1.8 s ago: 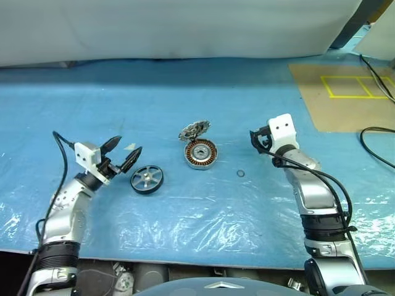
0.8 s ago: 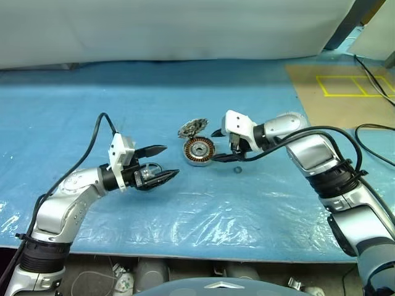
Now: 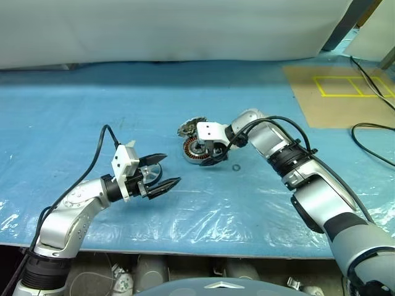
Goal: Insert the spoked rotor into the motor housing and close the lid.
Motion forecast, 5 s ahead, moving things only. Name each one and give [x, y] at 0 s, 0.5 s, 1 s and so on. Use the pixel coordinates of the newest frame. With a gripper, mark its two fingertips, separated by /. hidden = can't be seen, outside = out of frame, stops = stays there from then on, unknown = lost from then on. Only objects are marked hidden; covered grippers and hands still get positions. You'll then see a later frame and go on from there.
round motor housing with copper coils: [197, 149] [198, 156] [198, 163] [197, 169] [196, 173] [200, 175] stops
round grey motor lid: [192, 126] [193, 133] [193, 139] [193, 145] [190, 147] [195, 149] stops
left gripper: [167, 155]/[181, 178] [171, 158]/[185, 181] [175, 160]/[190, 183] [178, 162]/[194, 185] [177, 163]/[192, 187] [177, 164]/[191, 188] [177, 167]/[192, 192] [177, 167]/[191, 192] [177, 166]/[192, 191] [179, 164]/[194, 189] [180, 163]/[195, 188]
right gripper: [200, 141]/[200, 164] [200, 147]/[200, 171] [200, 154]/[200, 178] [199, 160]/[199, 184] [194, 160]/[194, 184] [213, 165]/[213, 188] [231, 165]/[224, 184] [244, 165]/[230, 178] [245, 163]/[230, 176] [243, 163]/[232, 173] [232, 167]/[228, 172]

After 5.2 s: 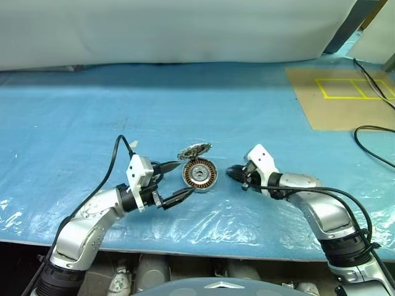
small dark ring washer: [229, 171] [208, 171] [199, 170] [198, 172] [198, 172] [198, 171] [198, 171] [200, 171] [199, 171] [199, 171] hidden
left gripper: [181, 163]/[196, 188] [180, 167]/[194, 195] [177, 170]/[191, 197] [175, 174]/[188, 203] [177, 171]/[190, 199] [177, 166]/[191, 193] stops
right gripper: [228, 169]/[226, 171] [210, 167]/[209, 172] [200, 165]/[199, 171] [200, 168]/[199, 173] [199, 169]/[198, 174] [197, 168]/[197, 173] [197, 168]/[197, 173] [199, 163]/[196, 178] [197, 166]/[195, 175] [196, 169]/[194, 172] [193, 168]/[192, 171]

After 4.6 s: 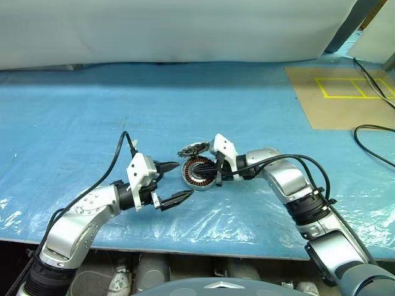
round grey motor lid: [194, 149] [195, 149] [195, 150] [195, 149] [196, 149] [197, 148] [197, 149] [198, 149] [201, 149] [204, 149] [205, 149]
left gripper: [180, 164]/[194, 191] [178, 165]/[192, 191] [177, 166]/[190, 192] [173, 163]/[186, 189] [155, 157]/[167, 182] [139, 152]/[147, 176] [144, 151]/[146, 171] [149, 157]/[146, 173] [153, 160]/[146, 175] [154, 160]/[147, 176] [156, 162]/[148, 177]
right gripper: [194, 168]/[193, 171] [193, 168]/[192, 171] [192, 167]/[192, 170] [194, 167]/[193, 170] [200, 165]/[199, 167] [207, 161]/[206, 163] [210, 166]/[210, 168] [212, 168]/[211, 171] stops

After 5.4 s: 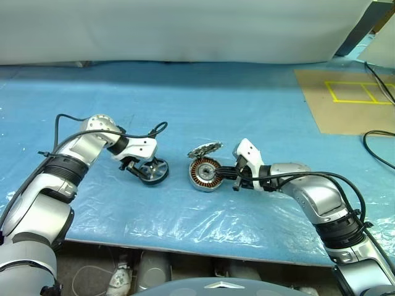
spoked rotor with black rim: [154, 171] [154, 170] [158, 168] [170, 179] [190, 174] [202, 167] [201, 168] [201, 170] [203, 171] stops
left gripper: [157, 164]/[149, 178] [156, 163]/[152, 175] [160, 161]/[154, 173] [170, 171]/[165, 184] [187, 166]/[185, 180] [197, 160]/[197, 174] [197, 161]/[198, 174] [197, 162]/[198, 175] [196, 161]/[196, 176] [194, 160]/[194, 177] [190, 158]/[191, 175]
right gripper: [214, 170]/[214, 173] [215, 171]/[215, 173] [222, 168]/[222, 170] [226, 172]/[225, 174] [229, 174]/[228, 176] [230, 176]/[229, 178] [229, 177]/[229, 179] [229, 179]/[228, 181] [229, 178]/[229, 180] [230, 177]/[229, 179] [225, 174]/[224, 177]

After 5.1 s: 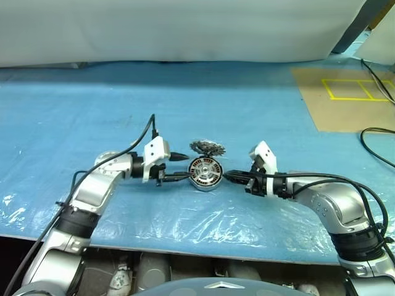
round grey motor lid: [207, 147] [209, 148] [209, 150] [211, 149] [213, 150] [214, 154] [212, 170] [212, 171] [211, 170] stops
left gripper: [189, 157]/[191, 175] [177, 164]/[184, 178] [170, 149]/[178, 160] [186, 128]/[192, 136] [208, 122]/[210, 127] [218, 142]/[218, 145] [215, 171]/[214, 174] [215, 179]/[213, 181] [208, 159]/[208, 162] [196, 148]/[197, 150] [191, 148]/[192, 150]
right gripper: [223, 174]/[223, 176] [205, 168]/[204, 171] [202, 171]/[202, 173] [216, 184]/[215, 186] [227, 195]/[227, 196] [229, 191]/[228, 193] [224, 189]/[223, 191] [222, 185]/[222, 187] [221, 176]/[219, 180] [217, 163]/[210, 176] [214, 158]/[204, 176]

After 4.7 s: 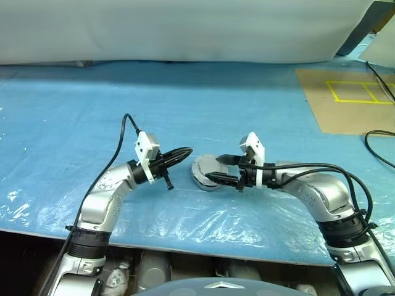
right gripper: [215, 158]/[205, 175] [213, 158]/[203, 177] [210, 157]/[201, 179] [209, 158]/[199, 180] [208, 158]/[200, 177] [209, 157]/[201, 176] [209, 158]/[203, 178] [212, 158]/[206, 177] stops

